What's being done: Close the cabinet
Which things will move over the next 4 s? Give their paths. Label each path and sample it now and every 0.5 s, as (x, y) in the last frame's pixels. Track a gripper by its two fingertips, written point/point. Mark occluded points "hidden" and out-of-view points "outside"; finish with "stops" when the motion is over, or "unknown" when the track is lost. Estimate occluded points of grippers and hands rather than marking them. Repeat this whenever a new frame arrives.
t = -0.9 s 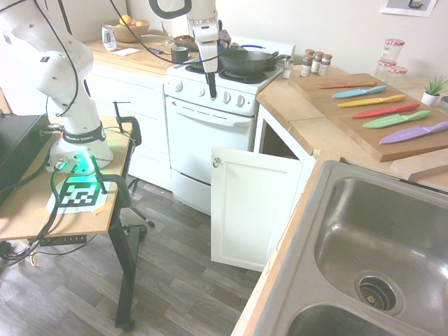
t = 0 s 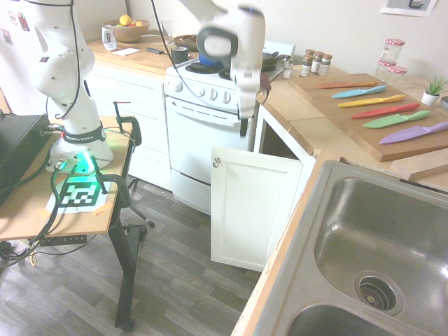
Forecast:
white cabinet door: (252, 211) (252, 211) (252, 211) (252, 211) (252, 211) (252, 211) (252, 211) (255, 207) (260, 202)
gripper: (243, 132)/(241, 118) (237, 174)/(237, 159) (239, 189)/(240, 173) (243, 185)/(243, 170) (243, 180)/(243, 172) (242, 175)/(242, 174) (240, 165)/(240, 165) (237, 157)/(237, 157) (241, 137)/(241, 137)

